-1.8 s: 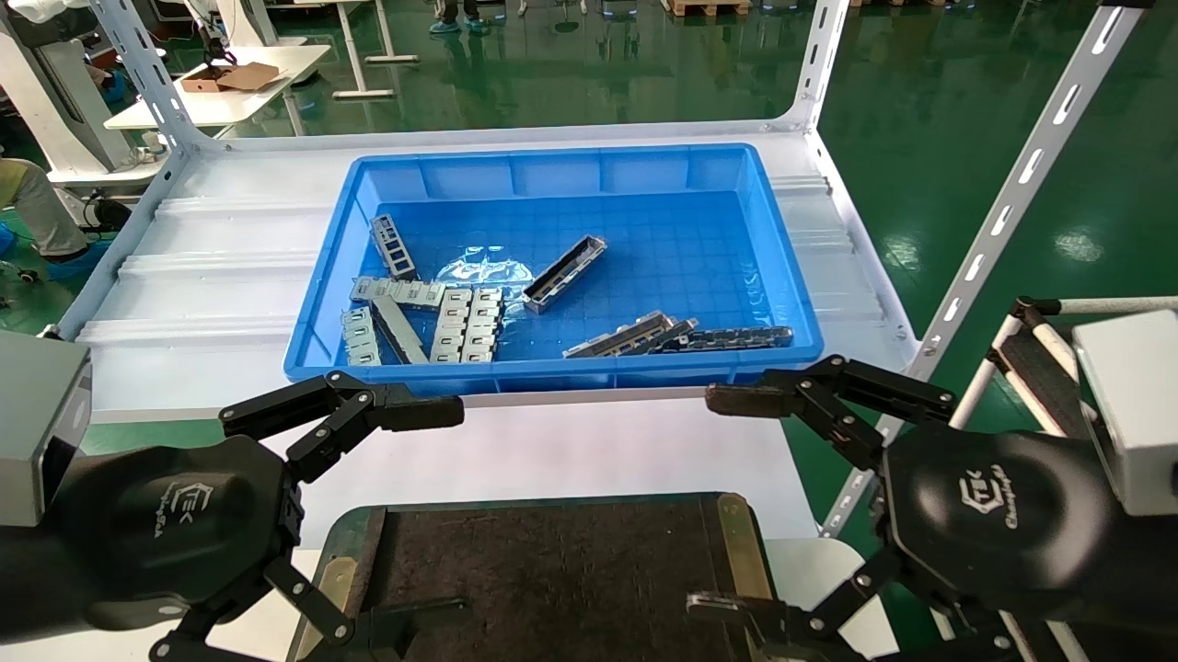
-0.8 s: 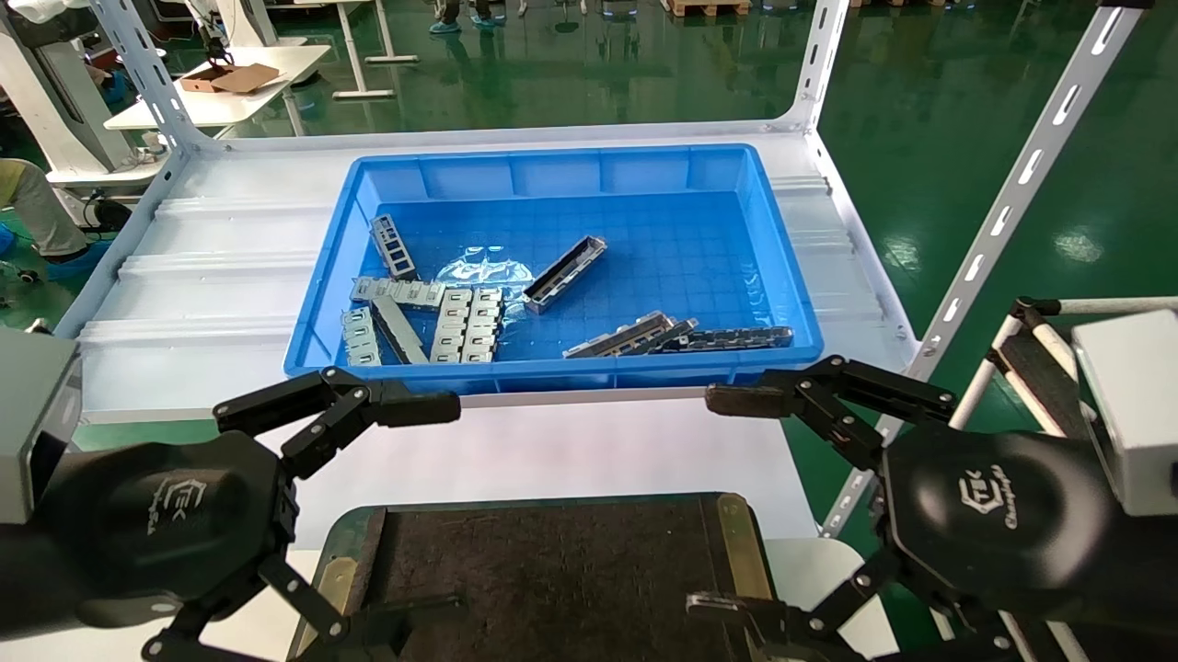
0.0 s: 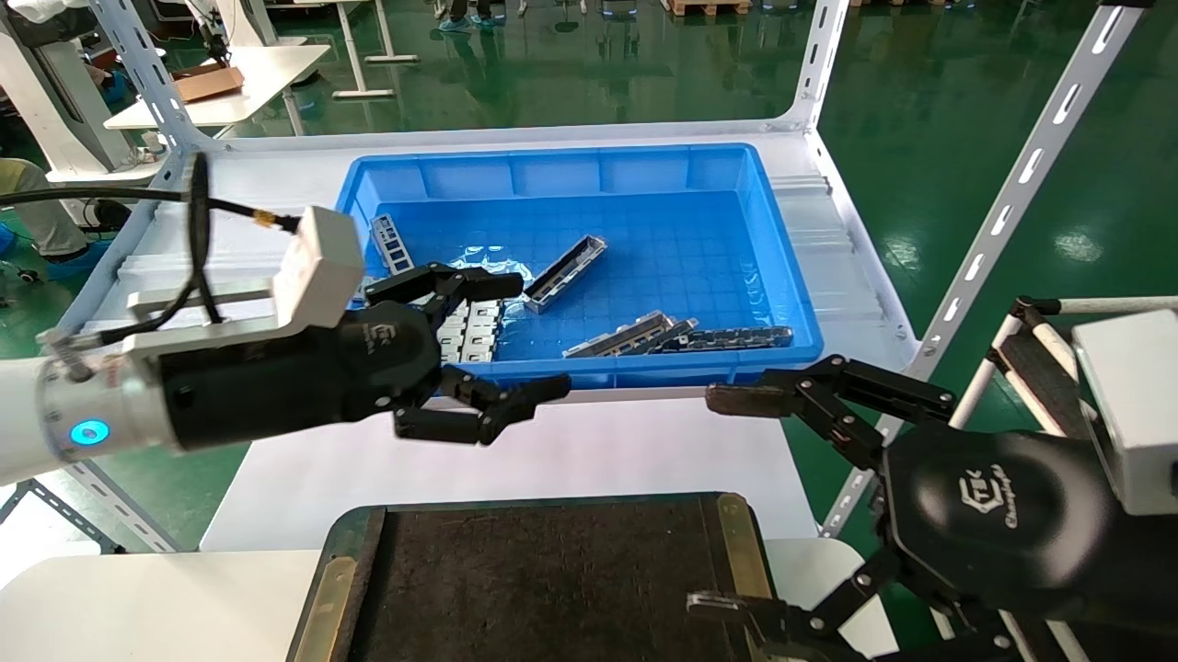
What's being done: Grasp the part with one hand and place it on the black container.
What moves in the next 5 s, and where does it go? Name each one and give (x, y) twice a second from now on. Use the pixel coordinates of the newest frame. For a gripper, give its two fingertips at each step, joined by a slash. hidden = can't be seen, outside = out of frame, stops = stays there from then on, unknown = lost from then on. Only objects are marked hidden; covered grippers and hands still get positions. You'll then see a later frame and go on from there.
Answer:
perforated metal bracket: (563, 272) (563, 272) (563, 272) (563, 272) (563, 272) (559, 270) (557, 240) (610, 231) (658, 327) (678, 477) (670, 586)
robot's left gripper: (548, 378)/(513, 294) (581, 292)/(537, 237) (572, 281)/(523, 239) (563, 297)/(514, 260) (557, 300)/(513, 270) (547, 299)/(522, 284) (545, 271)/(531, 263) (585, 252)/(571, 242) (618, 322)/(608, 308) (627, 497)/(620, 478) (641, 638)/(630, 620)
robot's right gripper: (707, 607)/(706, 397) (707, 607)/(706, 397) (707, 607)/(706, 397) (706, 606)/(705, 397) (693, 586)/(695, 409) (673, 540)/(676, 440) (666, 501)/(667, 473) stops

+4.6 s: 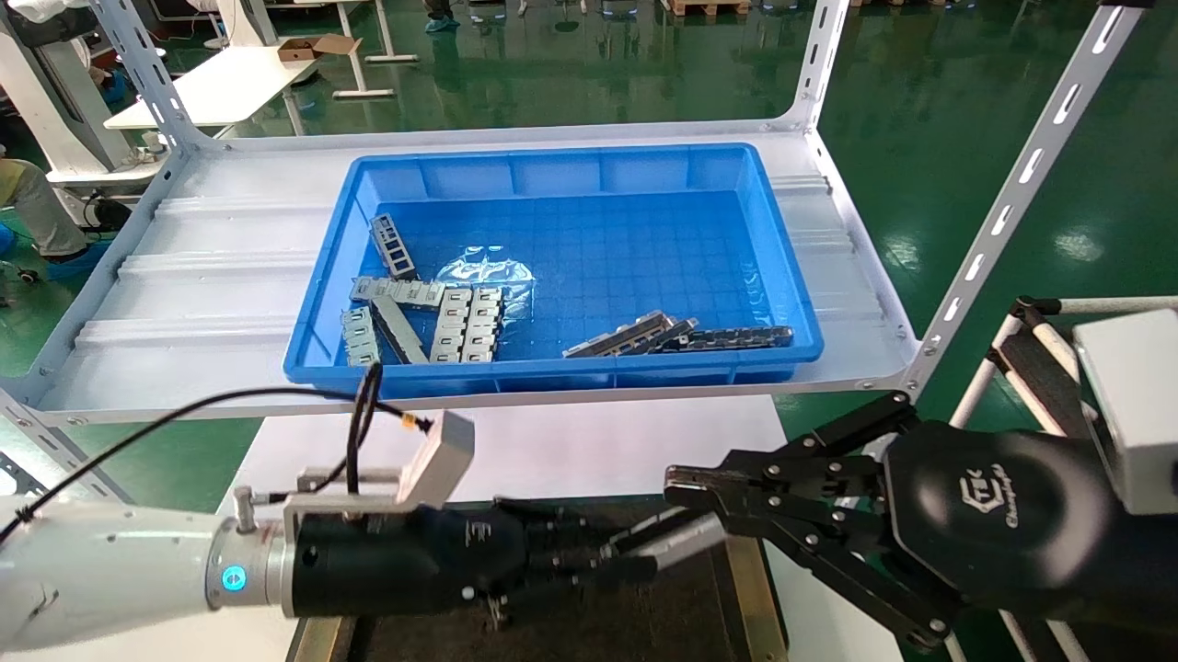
perforated metal bracket: (675, 531) (668, 600) (631, 557) (634, 555) (631, 556) (624, 559) (628, 561) stops
robot's left gripper: (631, 543)/(624, 524) (640, 637)/(628, 621) (632, 605)/(617, 599) (640, 593)/(625, 592) (637, 590)/(622, 592) (631, 593)/(616, 596) (636, 596)/(619, 600) (647, 589)/(615, 595) (657, 585)/(605, 583) (629, 604)/(571, 586) (596, 653)/(547, 615)
robot's right gripper: (665, 492)/(666, 482) (665, 492)/(666, 482) (665, 492)/(666, 482) (665, 492)/(666, 482) (665, 492)/(666, 482) (665, 492)/(666, 482) (665, 496)/(666, 478) (669, 525)/(671, 452) (688, 577)/(690, 415) (704, 603)/(704, 399) (706, 607)/(706, 397)

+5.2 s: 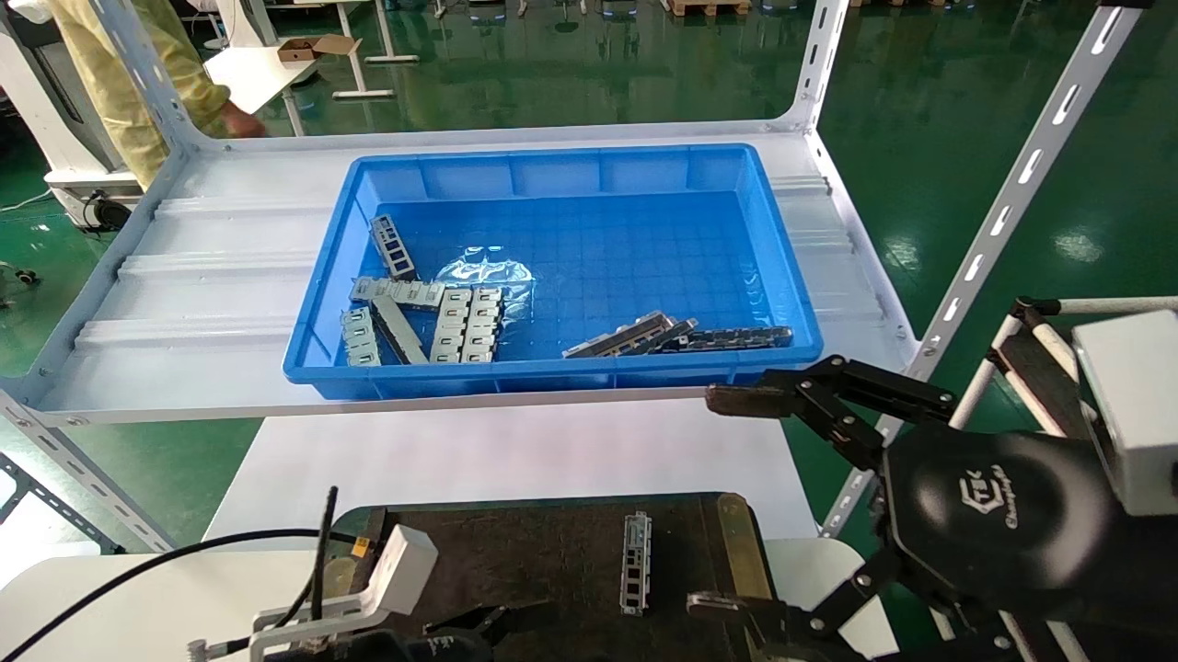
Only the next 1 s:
robot's left gripper: outside/(544, 629) outside/(523, 644) outside/(541, 639)

